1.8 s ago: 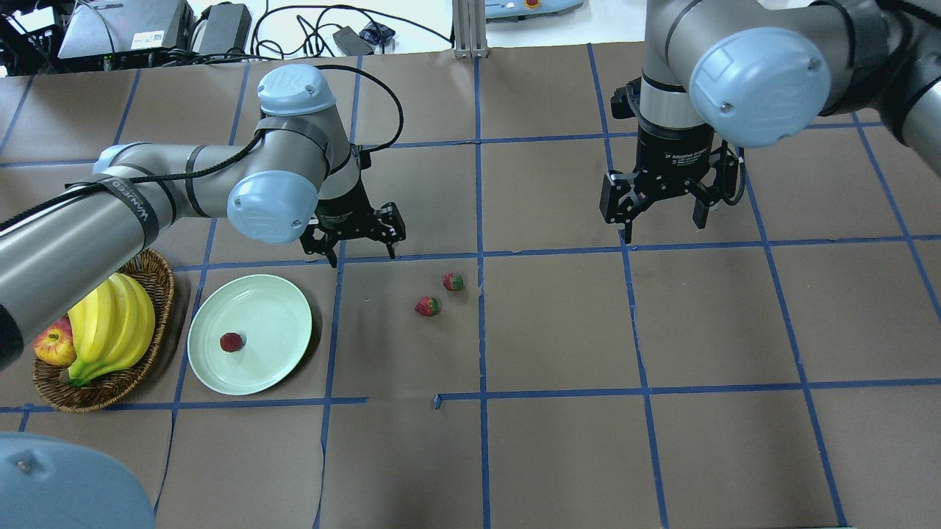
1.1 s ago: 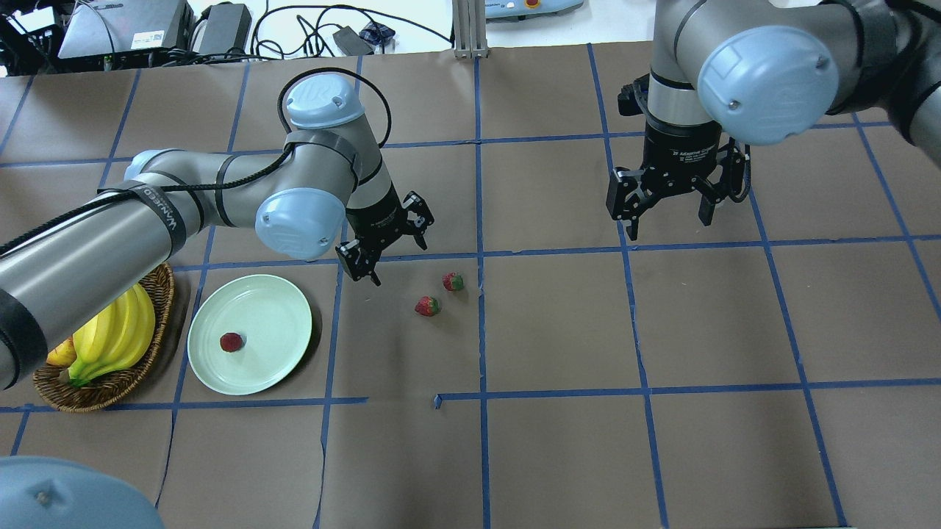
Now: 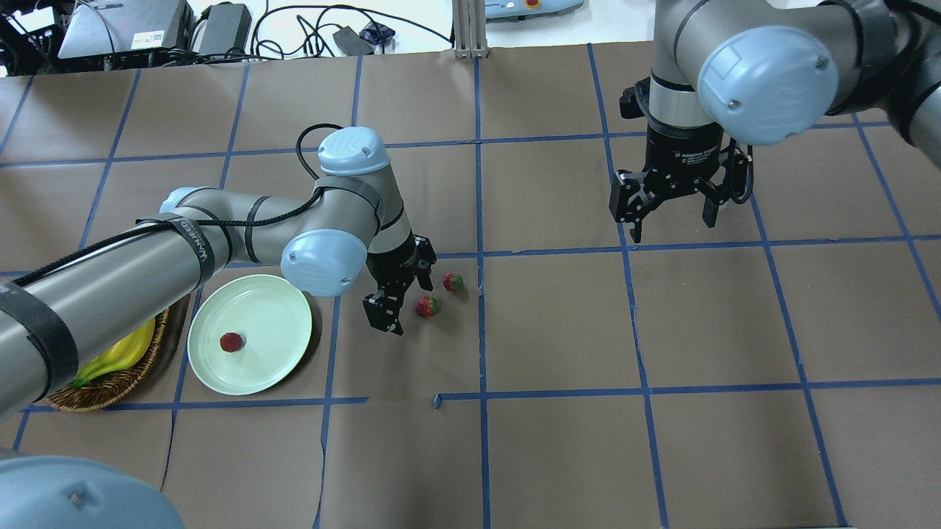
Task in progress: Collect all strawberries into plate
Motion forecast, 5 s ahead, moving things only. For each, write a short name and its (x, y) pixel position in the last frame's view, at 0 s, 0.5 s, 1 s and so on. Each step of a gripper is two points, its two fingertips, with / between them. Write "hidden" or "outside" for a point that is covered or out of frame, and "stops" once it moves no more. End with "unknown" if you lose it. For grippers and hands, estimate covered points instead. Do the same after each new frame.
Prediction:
red strawberry: (426, 307) (426, 308) (424, 312) (400, 295) (370, 291) (331, 305) (291, 319) (271, 325) (291, 314) stops
robot's left gripper: (398, 331)/(425, 290) (406, 334)/(433, 295) (415, 329)/(430, 306) (408, 310)/(420, 296) (349, 292)/(365, 282) (277, 288)/(298, 283) (237, 310)/(260, 309) (224, 301)/(280, 303) (275, 265)/(332, 264) (343, 265)/(395, 245) (389, 265)/(432, 233)

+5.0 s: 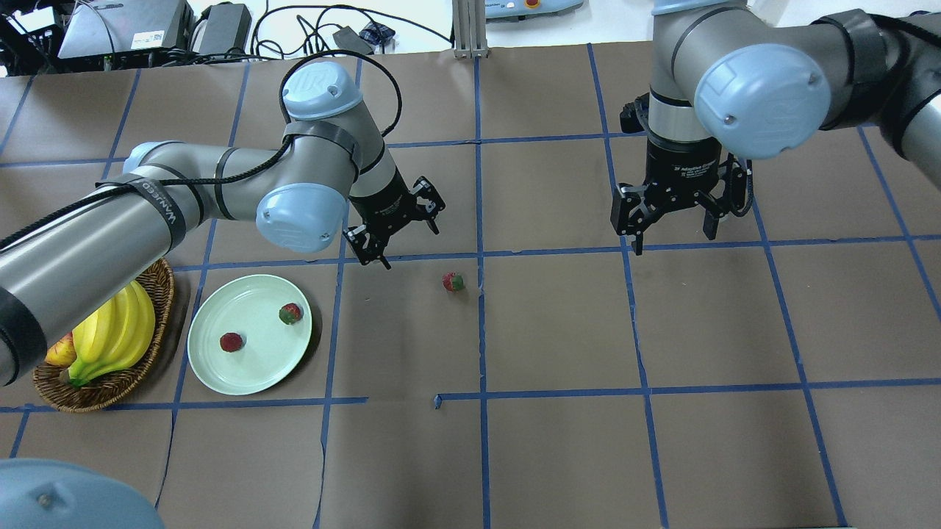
red strawberry: (453, 282) (453, 282) (453, 282) (454, 281) (421, 276) (371, 269) (320, 268) (262, 298) (251, 356) (257, 373) (266, 363)
robot's left gripper: (389, 265)/(433, 233) (420, 275)/(459, 240) (431, 289)/(466, 258) (438, 293)/(467, 268) (445, 279)/(459, 268) (394, 259)/(411, 251) (304, 269)/(324, 268) (246, 302)/(265, 304) (224, 311)/(258, 318) (211, 291)/(264, 303) (174, 215)/(235, 228)
robot's right gripper: (640, 250)/(706, 236) (639, 251)/(705, 237) (640, 256)/(705, 242) (640, 257)/(706, 243) (641, 257)/(707, 242) (642, 254)/(707, 239) (640, 253)/(705, 238) (639, 254)/(704, 239) (645, 246)/(711, 232) (648, 236)/(715, 223) (664, 208)/(736, 197)

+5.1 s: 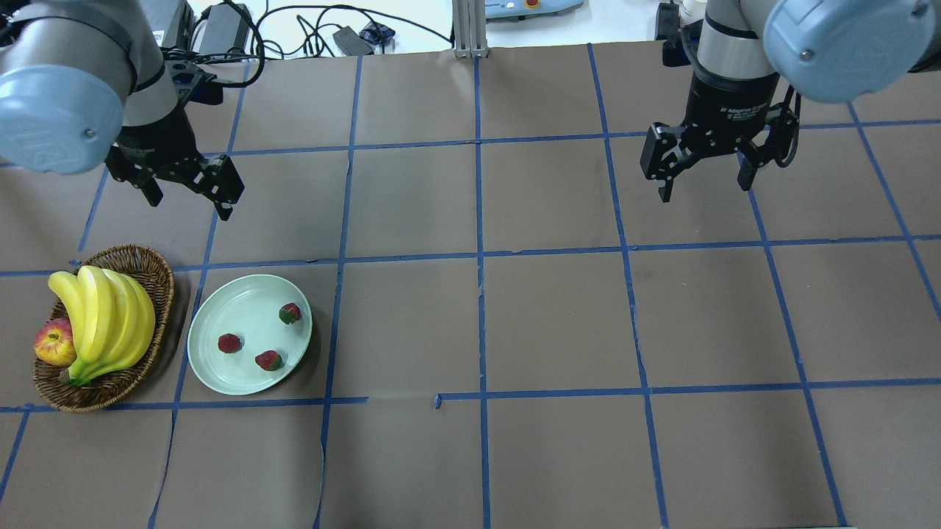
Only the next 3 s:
robot's left gripper: (163, 204)/(227, 216) (197, 191)/(267, 192) (210, 202)/(282, 202) (212, 198)/(284, 197) (218, 193)/(290, 190) (226, 190)/(297, 186) (217, 181)/(290, 177)
robot's right gripper: (666, 197)/(739, 187) (666, 177)/(741, 167) (666, 176)/(741, 166) (654, 169)/(730, 160) (641, 184)/(722, 173) (636, 191)/(718, 180) (631, 179)/(711, 169)

